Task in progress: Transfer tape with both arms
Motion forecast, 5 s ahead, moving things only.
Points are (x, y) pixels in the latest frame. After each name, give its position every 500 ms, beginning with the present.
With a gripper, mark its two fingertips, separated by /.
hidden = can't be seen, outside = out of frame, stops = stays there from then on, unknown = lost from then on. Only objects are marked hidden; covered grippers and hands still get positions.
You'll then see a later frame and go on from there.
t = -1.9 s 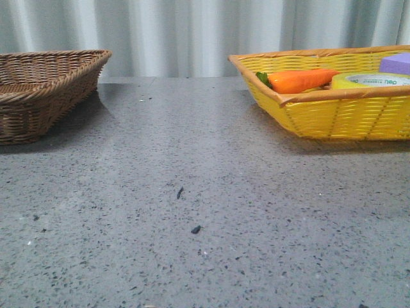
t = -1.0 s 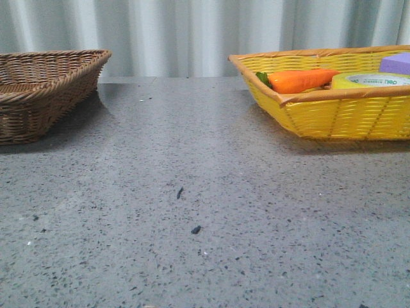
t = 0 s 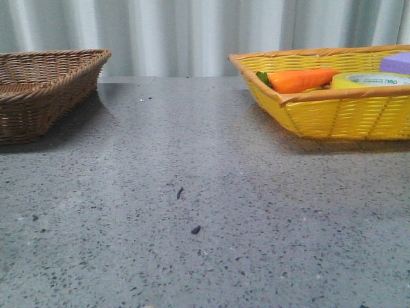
yellow tape roll: (373, 95) (373, 95) (373, 95) (370, 54) hidden hidden (170, 110) stops
left gripper: outside outside outside outside outside outside outside outside outside (132, 64)/(175, 58) (135, 85)/(174, 85)
right gripper: outside (355, 2)/(406, 21) (325, 88)/(372, 89) (332, 44)/(359, 42) outside outside (140, 21)/(170, 30) outside outside outside outside

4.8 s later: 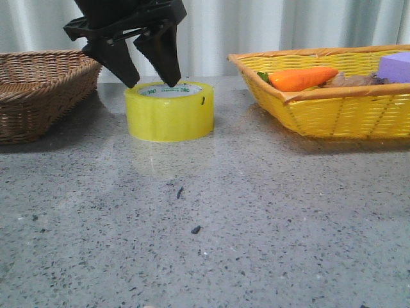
yellow tape roll: (170, 110) (170, 110) (170, 112) (170, 113) hidden hidden (10, 49) (10, 69) (10, 90) stops
left gripper: (133, 86)/(174, 85) (138, 85)/(176, 85) (135, 92)/(167, 93) (133, 99)/(157, 101) outside outside outside outside outside outside outside

